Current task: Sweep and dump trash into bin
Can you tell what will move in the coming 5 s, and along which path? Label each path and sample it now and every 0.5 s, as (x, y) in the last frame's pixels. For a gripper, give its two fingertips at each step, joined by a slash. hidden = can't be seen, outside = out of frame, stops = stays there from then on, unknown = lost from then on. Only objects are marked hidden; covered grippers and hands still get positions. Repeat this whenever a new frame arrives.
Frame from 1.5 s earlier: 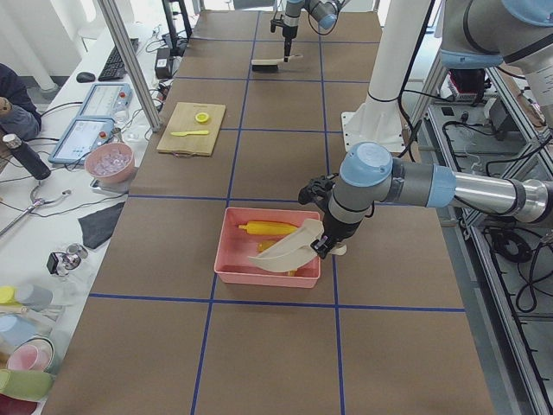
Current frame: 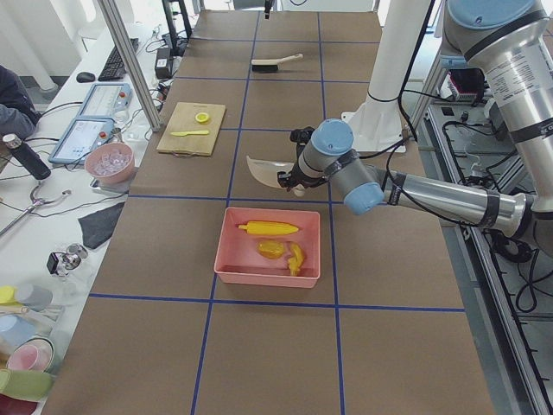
beige dustpan: (273, 174) (289, 157) (293, 151) (289, 150) (283, 150) stops
robot's left gripper: (288, 189)/(298, 189) (289, 171)/(297, 173) (291, 164)/(299, 166) (288, 161)/(296, 161) (278, 160)/(286, 161) (275, 161)/(283, 161) (276, 159)/(283, 159) (275, 159)/(283, 159) (277, 158)/(285, 158) (272, 158)/(288, 158) (261, 154)/(284, 154)
robot's right gripper: (269, 19)/(272, 10) (265, 21)/(269, 14) (263, 21)/(267, 15) (265, 22)/(266, 15) (266, 20)/(267, 13) (267, 12)/(269, 6) (272, 8)/(274, 1) stops

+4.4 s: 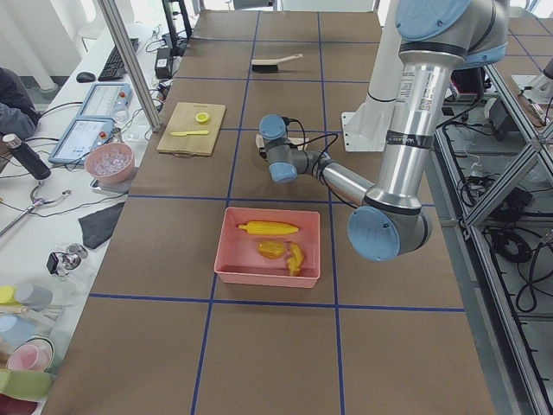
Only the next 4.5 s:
robot's left gripper: (274, 158)/(287, 158) (263, 153)/(286, 154) (245, 178)/(268, 170) (241, 234)/(257, 213) (246, 296)/(254, 268) (258, 303)/(259, 271) (259, 309)/(256, 277) (255, 324)/(252, 292) (258, 326)/(255, 294) (262, 319)/(258, 287)

